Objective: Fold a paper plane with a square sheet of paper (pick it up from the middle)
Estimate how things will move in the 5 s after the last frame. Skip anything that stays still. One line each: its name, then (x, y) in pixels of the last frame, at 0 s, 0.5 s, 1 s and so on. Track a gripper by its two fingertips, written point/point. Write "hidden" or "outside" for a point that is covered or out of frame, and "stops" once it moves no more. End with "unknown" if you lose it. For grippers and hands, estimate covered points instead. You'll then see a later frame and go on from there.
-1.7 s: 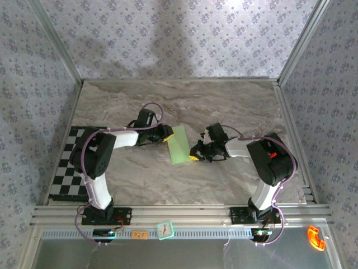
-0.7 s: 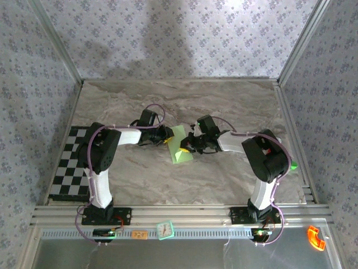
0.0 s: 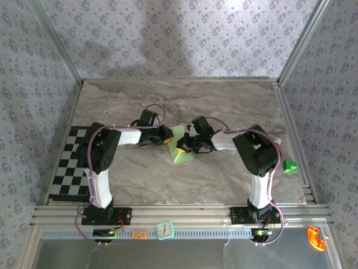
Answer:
robot's left gripper: (171, 138)/(173, 136) (171, 138)/(173, 136) (171, 138)/(173, 136) (171, 138)/(173, 136) (171, 138)/(173, 136) (168, 130)/(170, 128) (166, 139)/(168, 138) (171, 144)/(172, 144) stops

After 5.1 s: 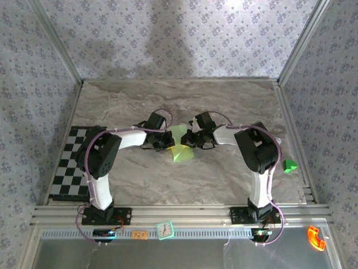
robot's left gripper: (173, 145)/(173, 145) (172, 144)/(173, 144) (176, 147)/(177, 147) (177, 149)/(178, 149) (173, 150)/(175, 149) (167, 156)/(174, 155) (168, 156)/(174, 155) (168, 152)/(174, 151) stops

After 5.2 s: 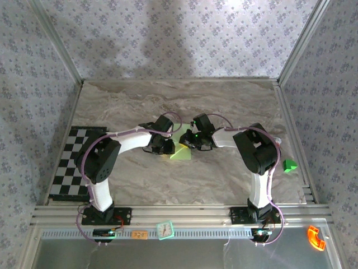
robot's left gripper: (168, 153)/(172, 152) (167, 153)/(171, 153) (167, 152)/(170, 152) (167, 151)/(173, 150) (171, 151)/(177, 150) (170, 151)/(174, 151) (170, 151)/(174, 151) (170, 152)/(174, 151) (170, 151)/(173, 151) (171, 147)/(173, 146) (175, 152)/(175, 152)

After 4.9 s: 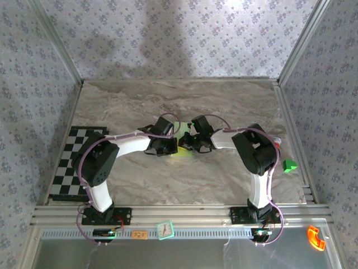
robot's left gripper: (175, 151)/(176, 151) (174, 153)/(175, 153) (173, 150)/(173, 150) (173, 151)/(174, 151) (173, 151)/(173, 151) (174, 149)/(174, 149) (178, 148)/(179, 148) (178, 149)/(178, 149) (172, 158)/(172, 157) (175, 147)/(175, 147) (174, 152)/(174, 152)

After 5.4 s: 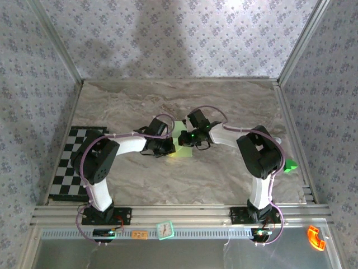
light green folded paper: (182, 139) (182, 139) (182, 139) (181, 139) (181, 139) (181, 139) (181, 136) (180, 122) (180, 113) stops
robot's left gripper: (174, 152)/(174, 152) (174, 152)/(174, 152) (173, 151)/(174, 151) (173, 141)/(175, 140) (170, 142)/(172, 141) (170, 142)/(172, 142) (170, 142)/(171, 142) (159, 133)/(167, 129) (163, 126)/(174, 118) (171, 120)/(175, 115) (172, 120)/(174, 118)
robot's right gripper: (180, 143)/(180, 143) (184, 143)/(185, 143) (193, 132)/(194, 133) (189, 140)/(194, 142) (184, 140)/(188, 143) (184, 140)/(188, 143) (179, 139)/(180, 140) (182, 129)/(182, 129) (180, 116)/(180, 116) stops

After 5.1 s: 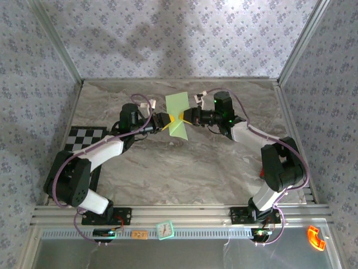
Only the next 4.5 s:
light green folded paper: (178, 115) (178, 117) (158, 120) (152, 129) (154, 136) (154, 136) (158, 136) (176, 140) (187, 141) (187, 141)
robot's left gripper: (172, 120)/(174, 118) (172, 121)/(172, 120) (154, 125)/(155, 125) (147, 130)/(149, 130) (161, 138)/(170, 139) (130, 138)/(146, 130) (123, 142)/(139, 132) (131, 140)/(146, 130) (157, 149)/(170, 142) (168, 149)/(176, 144)
robot's right gripper: (180, 117)/(180, 117) (184, 117)/(187, 120) (205, 116)/(213, 121) (212, 120)/(221, 126) (212, 124)/(221, 129) (168, 136)/(172, 136) (154, 143)/(157, 142) (178, 147)/(181, 146) (188, 142)/(192, 143) (191, 144)/(194, 145)

